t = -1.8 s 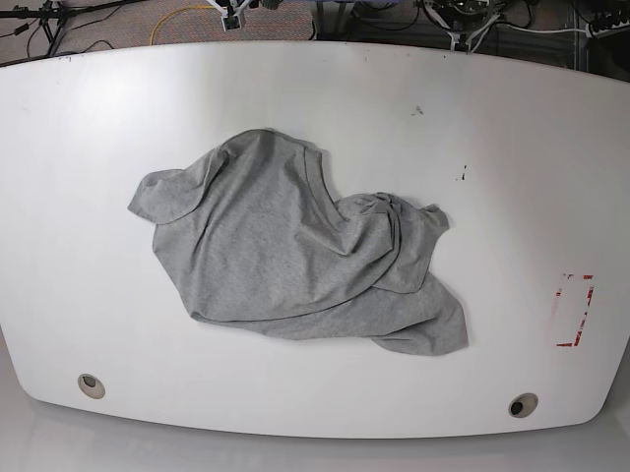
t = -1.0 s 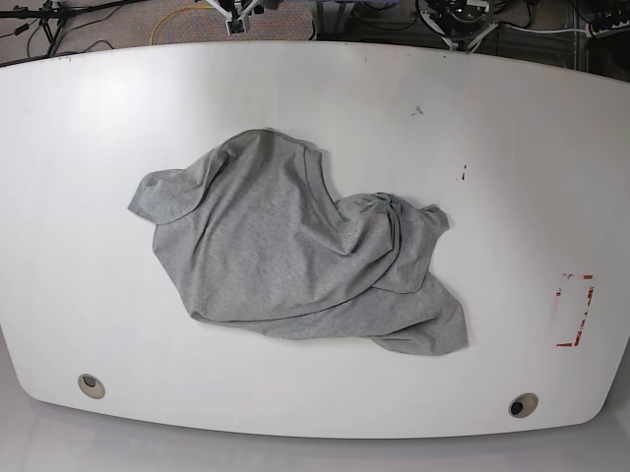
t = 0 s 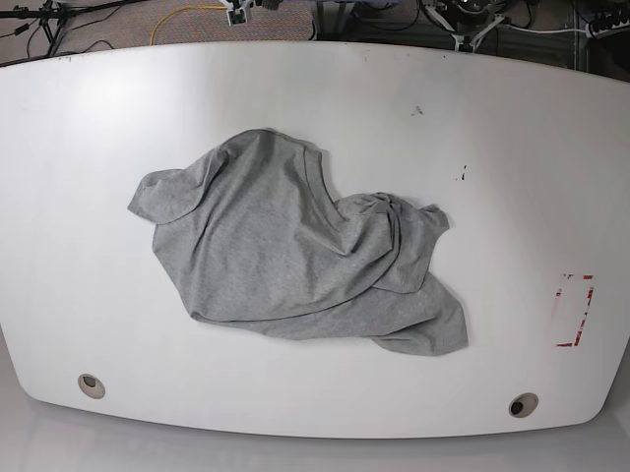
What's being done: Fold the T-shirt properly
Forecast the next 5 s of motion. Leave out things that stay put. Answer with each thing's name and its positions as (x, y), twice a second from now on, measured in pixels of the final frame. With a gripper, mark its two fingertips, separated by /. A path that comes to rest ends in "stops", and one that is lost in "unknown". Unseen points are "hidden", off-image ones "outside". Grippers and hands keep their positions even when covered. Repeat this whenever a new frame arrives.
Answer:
robot's left gripper: (461, 43)/(454, 41) (455, 41)/(448, 40) (454, 35)/(447, 34) (452, 33)/(445, 31) (451, 32)/(443, 30) (453, 31)/(445, 30) (459, 30)/(451, 29) (488, 22)/(480, 21) (501, 26)/(493, 25) (503, 38)/(478, 36) (506, 50)/(495, 50)
robot's right gripper: (259, 5)/(251, 6) (258, 4)/(250, 5) outside outside outside outside (230, 0)/(221, 2) outside/(219, 0) (225, 5)/(215, 7) (219, 22)/(208, 24) (217, 27)/(206, 29)

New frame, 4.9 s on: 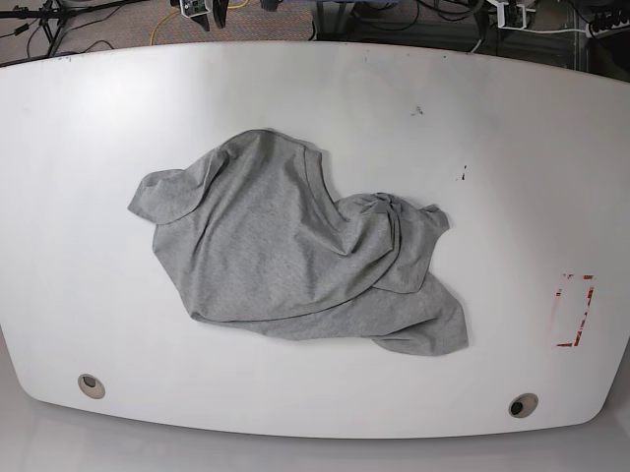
robot's left gripper: (504, 47)/(489, 45) (520, 63)/(512, 62) (534, 95)/(503, 95) (537, 112)/(506, 112) (531, 122)/(517, 122) (547, 138)/(503, 140) (544, 151)/(497, 153) (542, 152)/(502, 153) (547, 156)/(504, 158) (543, 159)/(497, 161) (540, 160)/(495, 161)
robot's right gripper: (218, 28)/(207, 30) (213, 33)/(202, 36) (214, 72)/(202, 74) (219, 98)/(207, 101) (231, 118)/(214, 122) (229, 140)/(211, 144) (231, 171)/(200, 177) (237, 203)/(202, 209) (240, 224)/(204, 231) (209, 227)/(176, 230) (190, 231)/(159, 229)

